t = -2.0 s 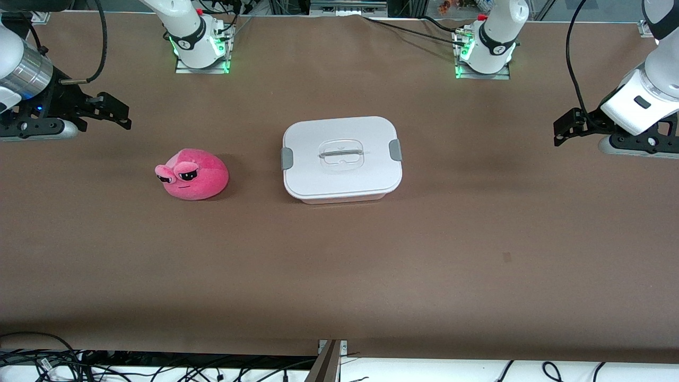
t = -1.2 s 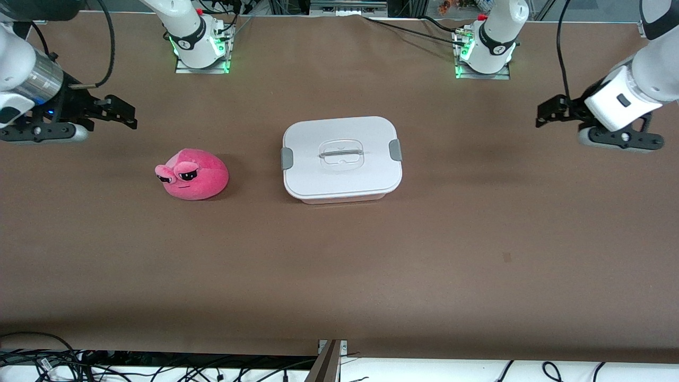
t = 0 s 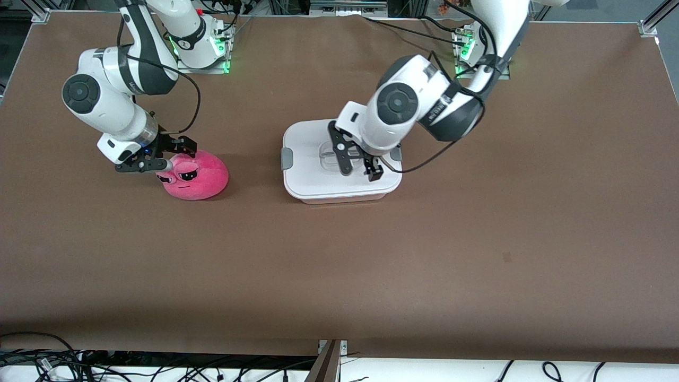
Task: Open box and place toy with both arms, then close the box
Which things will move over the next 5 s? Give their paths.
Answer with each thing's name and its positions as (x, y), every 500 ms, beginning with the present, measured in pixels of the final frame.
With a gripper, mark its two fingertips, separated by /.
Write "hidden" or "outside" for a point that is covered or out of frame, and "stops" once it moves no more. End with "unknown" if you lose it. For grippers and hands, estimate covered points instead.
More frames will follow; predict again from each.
pink plush toy: (194, 174) (195, 176) (196, 176) (191, 175) (194, 172) (230, 168) (281, 152) (310, 151) (319, 162) (330, 167) (343, 168)
white box lid with grey clips: (342, 157) (342, 157) (342, 158) (348, 153) (390, 143) (479, 154) (525, 162) (539, 166) (539, 166) (535, 166) (528, 166)
robot's left gripper: (358, 144)/(367, 175) (345, 144)/(351, 172) (344, 157)/(345, 162) (346, 153)/(346, 155) (383, 130)/(384, 132) (482, 149)/(483, 151) (541, 166)/(541, 169) stops
robot's right gripper: (162, 156)/(192, 155) (173, 169)/(200, 167) (183, 170)/(192, 169) (178, 170)/(181, 169) (174, 165)/(176, 164) (216, 158)/(217, 155) (289, 135)/(289, 132) (311, 138)/(311, 136) (322, 157)/(322, 155) (329, 173)/(328, 167) (346, 181)/(351, 158)

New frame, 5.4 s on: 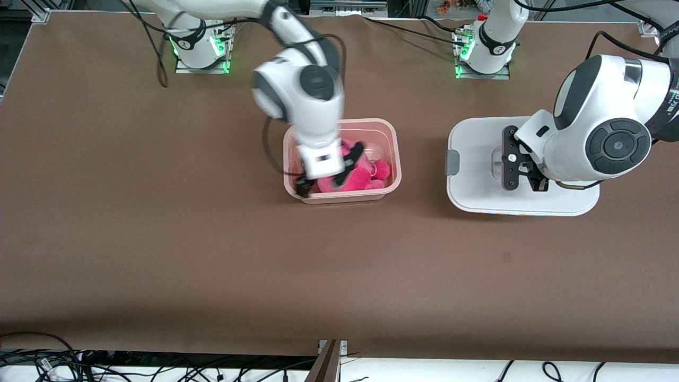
white box lid with grey clips: (523, 166) (452, 159) (366, 164) (342, 163) (341, 160) stops
robot's left gripper: (527, 166)/(527, 169) (459, 159)/(459, 162) (361, 161)/(360, 164) (344, 160)/(344, 162) (344, 158)/(344, 160) (346, 156)/(346, 158) (345, 152)/(345, 154) (346, 148)/(348, 161) (396, 125)/(408, 158) (528, 133)/(564, 159) (567, 152)/(613, 161)
robot's right gripper: (307, 195)/(324, 170) (178, 194)/(213, 169) (119, 140)/(163, 125) (77, 128)/(119, 123) (72, 130)/(114, 125) (70, 129)/(112, 126) (77, 124)/(119, 121) stops

